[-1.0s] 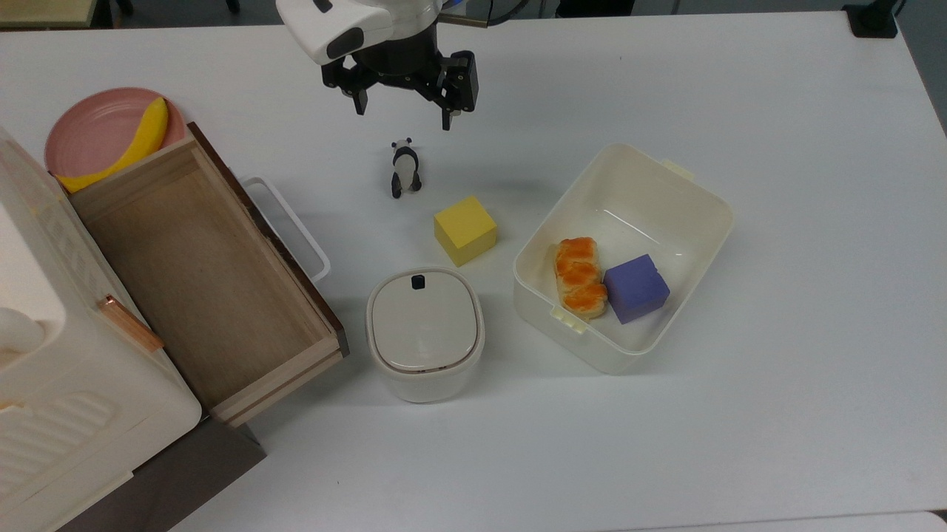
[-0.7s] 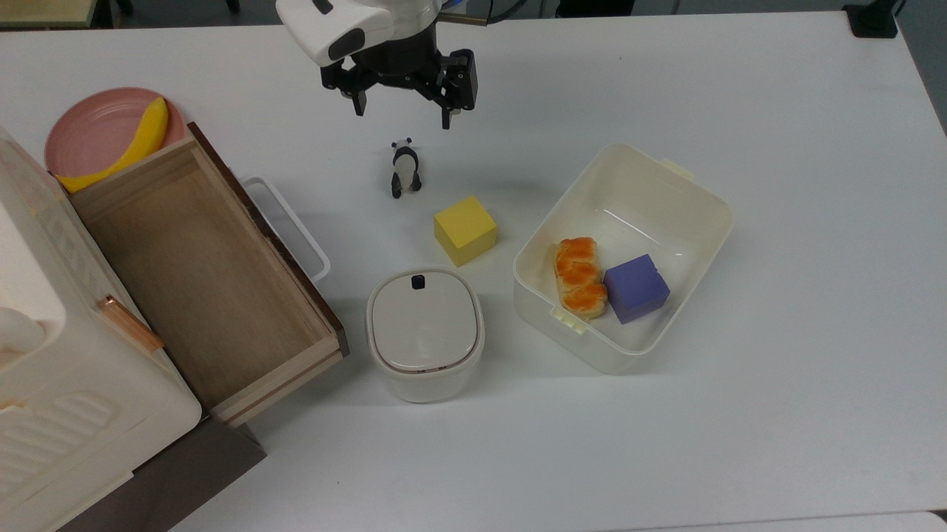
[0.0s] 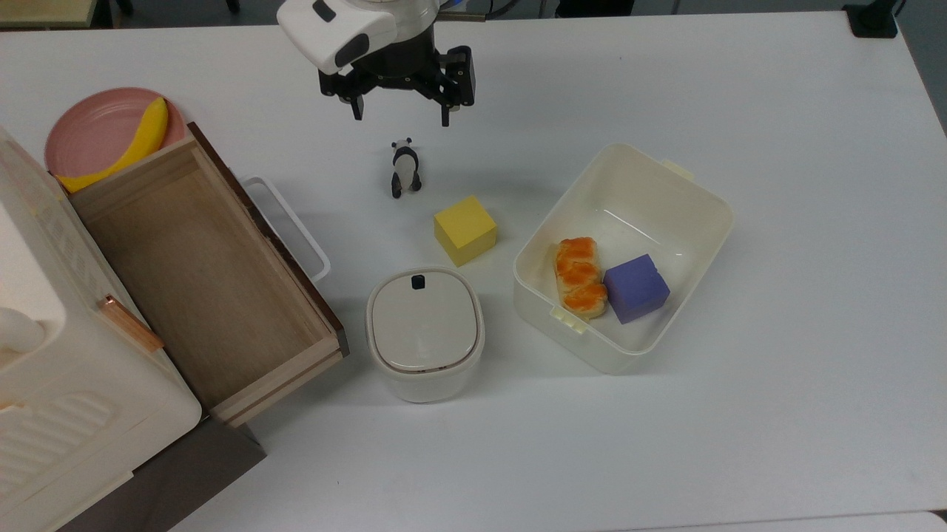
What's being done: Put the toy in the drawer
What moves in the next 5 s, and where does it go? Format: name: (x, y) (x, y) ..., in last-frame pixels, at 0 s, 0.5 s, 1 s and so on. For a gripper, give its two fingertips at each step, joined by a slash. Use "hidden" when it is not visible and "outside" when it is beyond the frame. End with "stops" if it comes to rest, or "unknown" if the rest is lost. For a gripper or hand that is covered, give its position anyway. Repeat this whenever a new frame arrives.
black and white toy panda: (405, 168) (405, 168) (405, 168) (405, 168) (404, 170) (374, 156) (307, 119) (183, 184) (153, 231) (158, 243) (160, 245)
gripper: (363, 113)/(442, 117) (387, 123)/(462, 118) (405, 128)/(471, 118) (364, 147)/(424, 140) (358, 155)/(411, 148) (370, 154)/(391, 151) (298, 86)/(326, 84) (181, 169)/(208, 174) (166, 206)/(188, 213) (162, 217)/(202, 231) (282, 145)/(357, 158)

